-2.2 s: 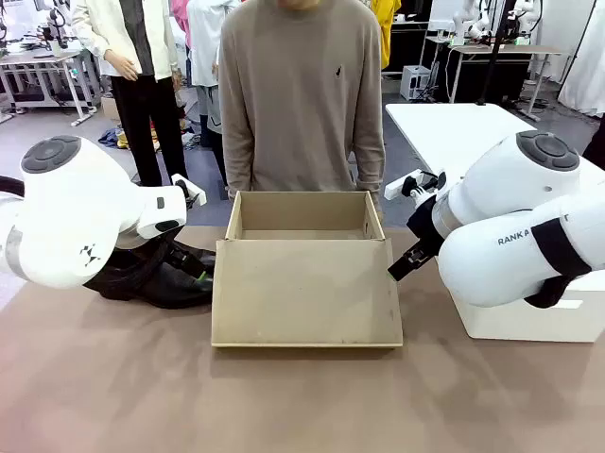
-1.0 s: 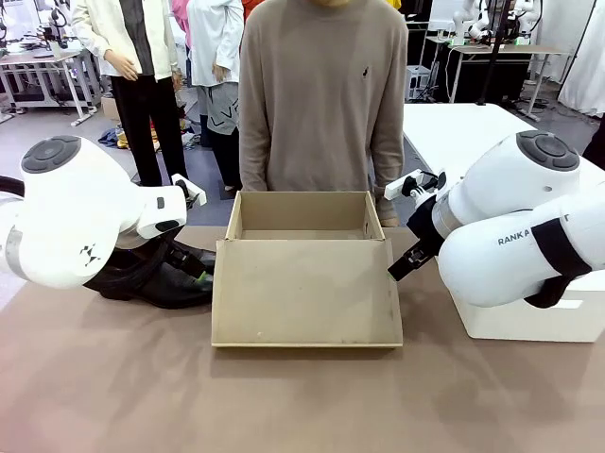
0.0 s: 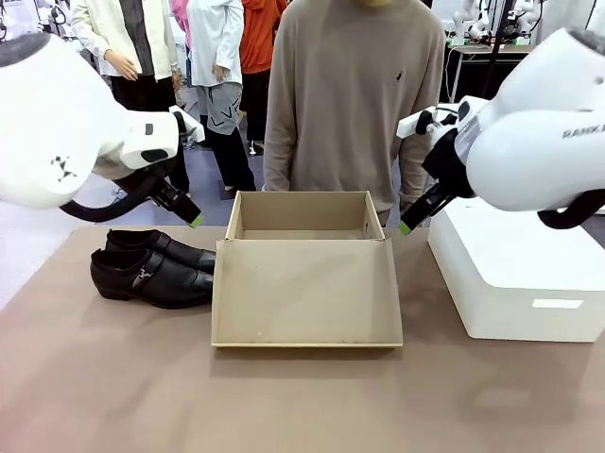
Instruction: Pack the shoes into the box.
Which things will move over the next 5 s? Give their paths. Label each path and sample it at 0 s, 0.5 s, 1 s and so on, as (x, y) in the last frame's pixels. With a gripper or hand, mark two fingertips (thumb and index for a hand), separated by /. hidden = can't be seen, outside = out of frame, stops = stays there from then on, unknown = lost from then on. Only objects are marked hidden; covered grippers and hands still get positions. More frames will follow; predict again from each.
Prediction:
white tissue paper: (518, 236) (518, 236) (518, 236) (518, 236) (518, 236) (518, 236) (515, 227) (492, 168) (440, 105) (377, 118) (323, 154)
hand on the left: outside outside outside outside outside outside outside (365, 154)/(373, 179) (382, 126)/(415, 158) (290, 105)/(313, 119) (242, 133)/(243, 145)
hand on the right: (401, 230)/(407, 237) (401, 231)/(408, 237) (400, 231)/(406, 238) (394, 228)/(400, 235) (443, 214)/(452, 218) (526, 208)/(542, 209) (520, 212)/(537, 208) (494, 95)/(507, 86) (427, 45)/(425, 35) (354, 69)/(342, 70) (340, 125)/(336, 134)
robot's left gripper: (195, 226)/(165, 204) (189, 205)/(165, 179) (181, 195)/(171, 165) (169, 200)/(166, 168) (170, 201)/(166, 169) (169, 201)/(166, 169) (150, 206)/(155, 172) (122, 189)/(139, 158) (119, 189)/(136, 163) (124, 195)/(140, 170) (123, 193)/(140, 168)
robot's right gripper: (432, 212)/(401, 232) (440, 192)/(413, 212) (450, 180)/(438, 204) (447, 185)/(447, 209) (450, 188)/(448, 211) stops

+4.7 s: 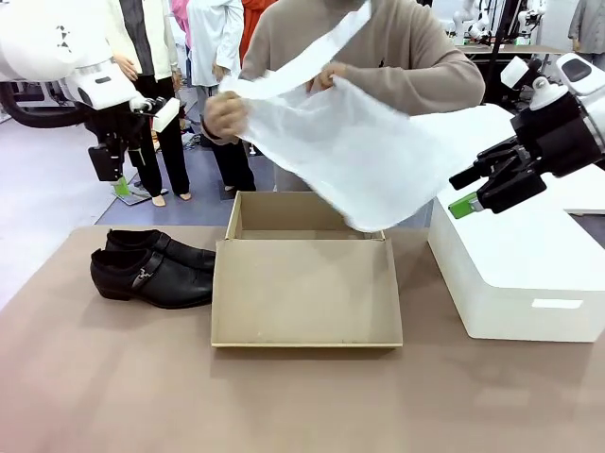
white tissue paper: (348, 133) (307, 168) (300, 213) (302, 228) (299, 236) (300, 229) (302, 231) (306, 237) (307, 253) (309, 263) (306, 263)
hand on the left: (236, 93)/(246, 102) (247, 159)/(242, 174) (246, 180)/(234, 191) (256, 195)/(245, 210) (339, 253)/(334, 291) (281, 225)/(264, 235) (266, 231)/(242, 231) (252, 233)/(239, 233) (310, 243)/(315, 265) (316, 236)/(315, 269) (313, 236)/(308, 265)
hand on the right: (320, 83)/(308, 91) (353, 153)/(354, 163) (359, 175)/(361, 185) (347, 148)/(343, 159) (312, 149)/(308, 164) (332, 188)/(353, 196) (361, 205)/(373, 206) (365, 210)/(372, 210) (286, 168)/(285, 179) (271, 174)/(272, 186) (289, 192)/(291, 206)
robot's left gripper: (124, 193)/(140, 168) (122, 197)/(137, 172) (117, 202)/(129, 182) (129, 210)/(137, 194) (130, 213)/(139, 196) (131, 213)/(140, 196) (131, 220)/(139, 203) (134, 229)/(143, 210) (135, 232)/(147, 213) stops

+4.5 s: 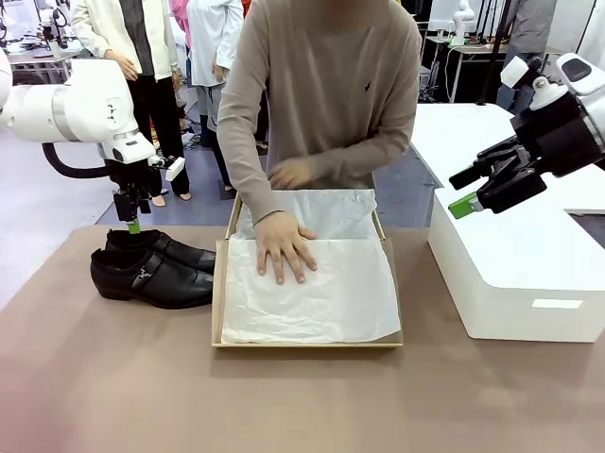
black leather shoe: (163, 253) (163, 253) (163, 253) (163, 253) (163, 253) (163, 253) (163, 251) (163, 250) (161, 245) (156, 231) (148, 210)
hand on the left: (316, 236)/(315, 269) (313, 236)/(308, 265) (311, 236)/(301, 260) (308, 232)/(294, 257) (304, 225)/(285, 254) (301, 219)/(277, 251) (281, 208)/(270, 229) (275, 191)/(271, 206) (236, 184)/(224, 177) (255, 194)/(245, 196) outside
hand on the right: (271, 174)/(272, 186) (289, 192)/(291, 206) (308, 211)/(310, 226) (322, 220)/(326, 236) (333, 224)/(340, 240) (344, 228)/(354, 244) (333, 213)/(336, 226) (328, 198)/(327, 210) (371, 182)/(384, 187) (389, 215)/(399, 219) outside
robot's left gripper: (135, 232)/(147, 214) (135, 234)/(147, 216) (137, 236)/(149, 218) (138, 240)/(150, 223) (139, 246)/(151, 231) (140, 249)/(151, 235) (144, 247)/(149, 241) (145, 245)/(146, 245) (142, 238)/(142, 238) (135, 223)/(136, 223) (126, 202)/(127, 201)

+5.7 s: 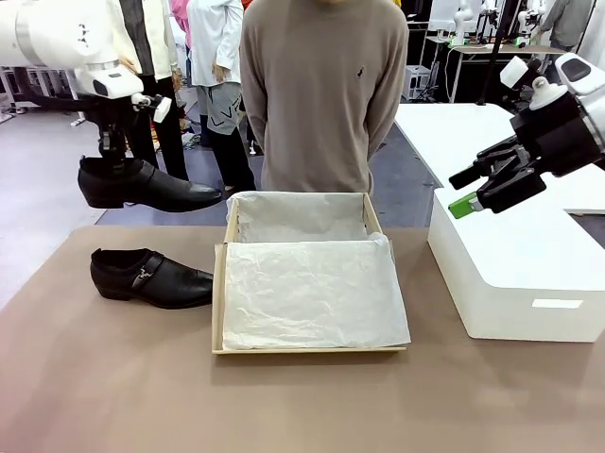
black leather shoe: (145, 186) (170, 181) (170, 183) (198, 177) (243, 178) (273, 185) (279, 190) (283, 194) (296, 200) (300, 210) (299, 217)
robot's left gripper: (124, 177)/(124, 177) (147, 173)/(147, 172) (146, 175)/(147, 175) (165, 172)/(166, 171) (220, 171)/(220, 171) (251, 178)/(251, 177) (252, 181)/(252, 180) (255, 187)/(255, 186) (271, 192)/(271, 192) (276, 202)/(276, 201) (273, 211)/(273, 210)

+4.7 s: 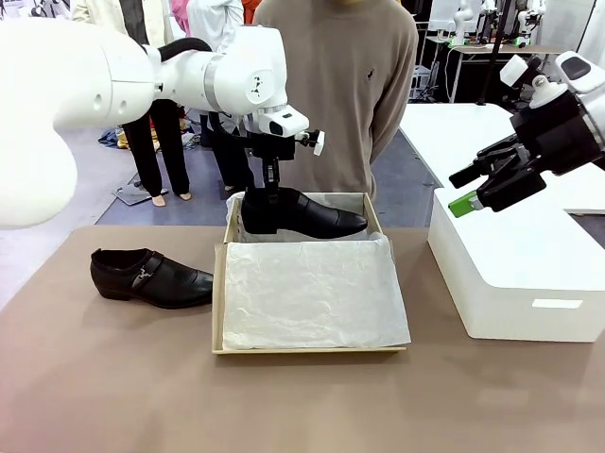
black leather shoe: (300, 214) (299, 218) (299, 221) (296, 231) (295, 239) stops
robot's left gripper: (275, 206)/(275, 205) (273, 212)/(273, 211) (273, 214)/(273, 213) (273, 216)/(272, 212) (270, 204)/(267, 191) (259, 190)/(256, 175) (267, 191)/(263, 175) (266, 191)/(263, 175) (238, 178)/(237, 160) (172, 181)/(183, 160) (153, 186)/(168, 168)

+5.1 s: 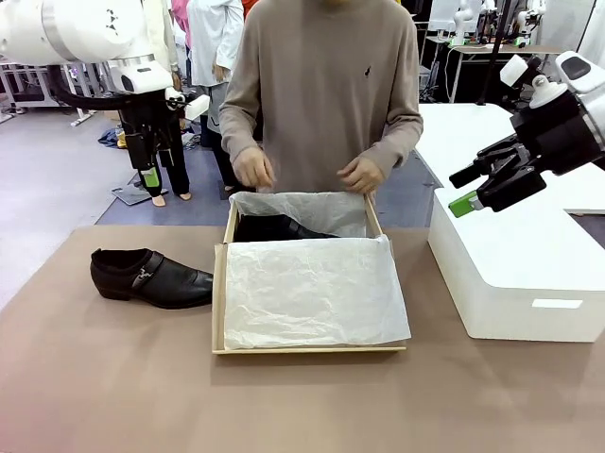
black leather shoe: (295, 239) (296, 236) (301, 224) (303, 220) (305, 227) (305, 228) (305, 228) (305, 228) (305, 228) hidden hidden
hand on the left: (274, 179)/(269, 187) (270, 217)/(269, 234) (275, 206)/(279, 217) (277, 201)/(281, 216) (275, 202)/(276, 216) (251, 199)/(244, 212) (244, 177)/(234, 189) (258, 192)/(263, 207) (302, 218)/(290, 237) (285, 234)/(266, 247) (292, 174)/(278, 196)
hand on the right: (338, 174)/(343, 182) (321, 222)/(315, 236) (326, 219)/(321, 231) (326, 215)/(321, 227) (324, 219)/(319, 231) (321, 208)/(321, 227) (332, 186)/(329, 201) (347, 199)/(354, 206) (320, 216)/(323, 233) (317, 224)/(328, 241) (328, 190)/(338, 217)
robot's left gripper: (153, 186)/(169, 168) (154, 185)/(170, 168) (150, 184)/(165, 165) (118, 205)/(131, 184) (117, 229)/(129, 206) (118, 229)/(131, 206) (120, 232)/(133, 210) (115, 251)/(128, 227) (113, 261)/(127, 238) (116, 262)/(129, 240) (122, 262)/(135, 240)

